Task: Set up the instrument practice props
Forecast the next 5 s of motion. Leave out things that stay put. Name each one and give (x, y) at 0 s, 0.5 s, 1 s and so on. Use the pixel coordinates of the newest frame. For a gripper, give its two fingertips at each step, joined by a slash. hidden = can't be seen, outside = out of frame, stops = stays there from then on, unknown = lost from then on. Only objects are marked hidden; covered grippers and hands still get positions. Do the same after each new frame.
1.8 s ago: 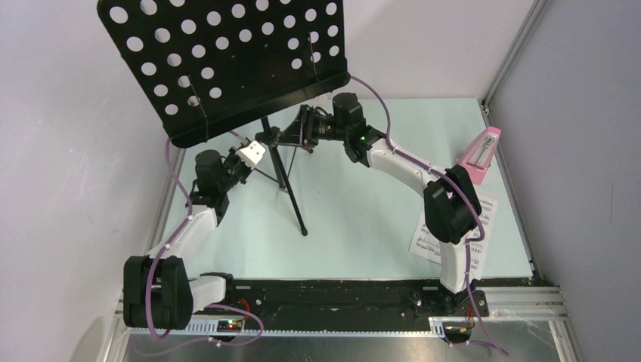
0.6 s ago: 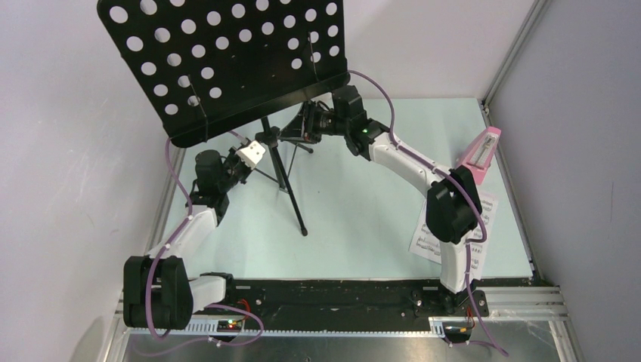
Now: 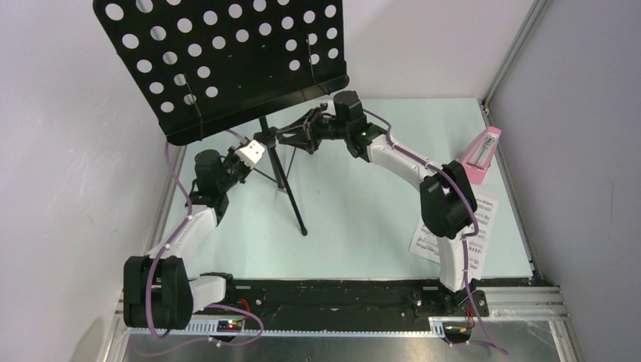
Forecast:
black perforated music stand: (230, 75) (231, 75) (231, 76) (231, 76) (231, 76) (231, 76) (231, 76) (232, 75) (238, 72) (252, 66) (254, 65)
robot's left gripper: (251, 155)/(253, 157) (250, 155)/(255, 159) (243, 160)/(264, 179) (234, 167)/(260, 179) (236, 171)/(260, 168) (267, 179)/(284, 180) (281, 178)/(291, 178) (288, 179)/(294, 179) (292, 173)/(294, 174) (294, 163)/(296, 164) (287, 158)/(296, 162)
robot's right gripper: (277, 134)/(279, 140) (292, 127)/(298, 145) (315, 150)/(326, 165) (347, 157)/(361, 169) (355, 157)/(371, 166) (356, 158)/(371, 165) (359, 162)/(371, 168) (362, 161)/(372, 166) (361, 161)/(370, 166) (363, 159)/(372, 165) (387, 166)/(400, 174)

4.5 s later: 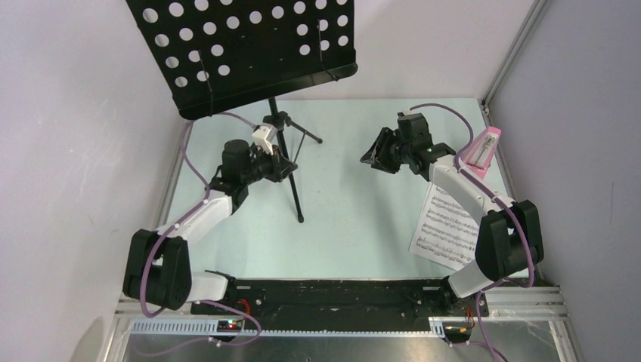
sheet music page: (454, 228) (454, 228) (454, 228) (454, 228) (454, 228) (454, 227) (454, 226) (445, 222) (424, 213) (407, 207) (398, 203)
robot's left gripper: (293, 164)/(295, 165) (290, 158)/(296, 161) (278, 155)/(294, 162) (273, 162)/(291, 170) (275, 167)/(292, 175) (276, 168)/(293, 176) (276, 168)/(294, 176) (285, 172)/(301, 181) (299, 179)/(315, 189) (348, 180)/(362, 187) (363, 187)/(376, 191)
robot's right gripper: (362, 160)/(372, 165) (382, 165)/(394, 171) (421, 195)/(443, 210) (422, 203)/(444, 210) (428, 200)/(446, 204) (427, 201)/(441, 205) (428, 201)/(429, 202) (425, 200)/(425, 200) (402, 184)/(402, 184) (381, 175)/(381, 175) (377, 174)/(377, 174)

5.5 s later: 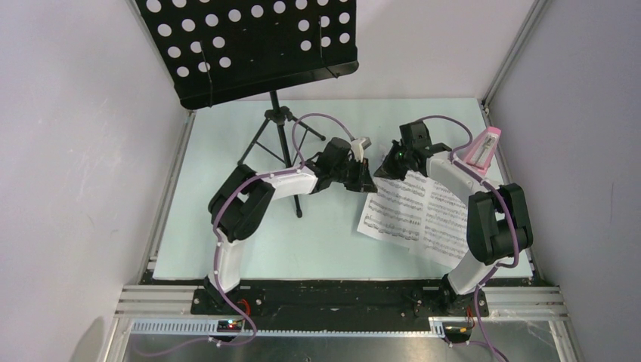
sheet music page: (395, 202) (381, 196) (353, 155) (343, 110) (311, 78) (289, 68) (277, 70) (266, 70) (269, 68) stops
robot's left gripper: (376, 190)/(377, 190) (364, 189)/(364, 189) (336, 161)/(336, 161) (314, 127)/(314, 127) (276, 104)/(276, 104) (263, 93)/(263, 93) (258, 93)/(258, 93) (245, 98)/(245, 98) (249, 95)/(249, 95) (244, 93)/(244, 93) (244, 92)/(244, 92)
robot's right gripper: (376, 174)/(376, 174) (384, 155)/(398, 167) (385, 123)/(400, 130) (375, 101)/(385, 90) (349, 74)/(351, 61) (331, 59)/(327, 47) (312, 50)/(311, 45) (308, 52)/(308, 51) (304, 53)/(303, 48) stops

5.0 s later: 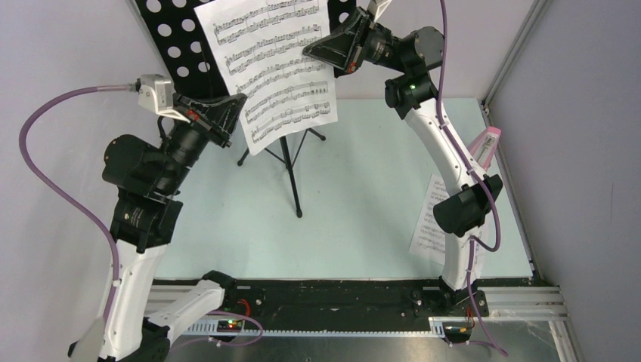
sheet music page: (272, 66) (271, 51) (269, 40) (268, 36) (266, 36) (264, 34) (261, 34) (258, 35) (256, 36) (248, 38) (228, 36)
robot's left gripper: (244, 92)/(244, 92) (202, 81)/(225, 78) (186, 64)/(208, 54) (183, 59)/(198, 43) (191, 50)/(198, 41) (212, 51)/(215, 48) (209, 65)/(219, 60) (218, 65)/(221, 63) stops
robot's right gripper: (303, 49)/(303, 49) (299, 28)/(299, 28) (299, 9)/(299, 9) (299, 5)/(299, 5) (295, 7)/(295, 7) (294, 4)/(294, 4) (290, 7)/(290, 7) (288, 7)/(288, 7) (288, 7)/(288, 7) (280, 6)/(280, 6) (257, 19)/(257, 19)

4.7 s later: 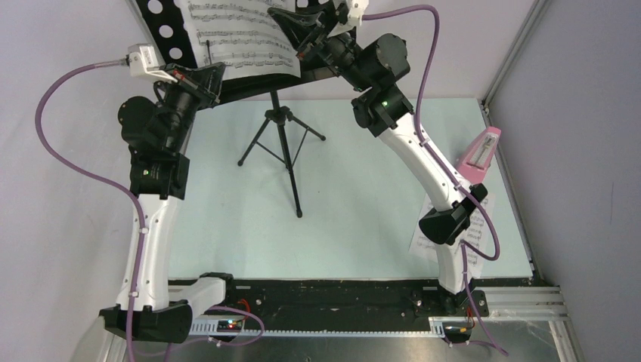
sheet music page: (241, 35) (216, 38) (200, 41) (198, 42) (195, 46) (196, 46) (196, 43) (192, 44) (193, 48) stops
robot's left gripper: (223, 63)/(223, 63) (222, 66)/(222, 66) (219, 69)/(219, 69) (219, 70)/(219, 70) (219, 70)/(219, 70) (219, 70)/(219, 70) (219, 70)/(219, 70) (219, 70)/(219, 70) (219, 72)/(220, 71) (213, 81)/(226, 78) (208, 98)/(227, 95)
robot's right gripper: (269, 8)/(269, 8) (247, 26)/(247, 26) (235, 32)/(235, 32) (232, 38)/(232, 38) (230, 40)/(230, 40) (229, 44)/(229, 44) (230, 42)/(230, 42) (228, 44)/(228, 44) (223, 54)/(230, 40) (219, 59)/(238, 28) (242, 35)/(266, 13)

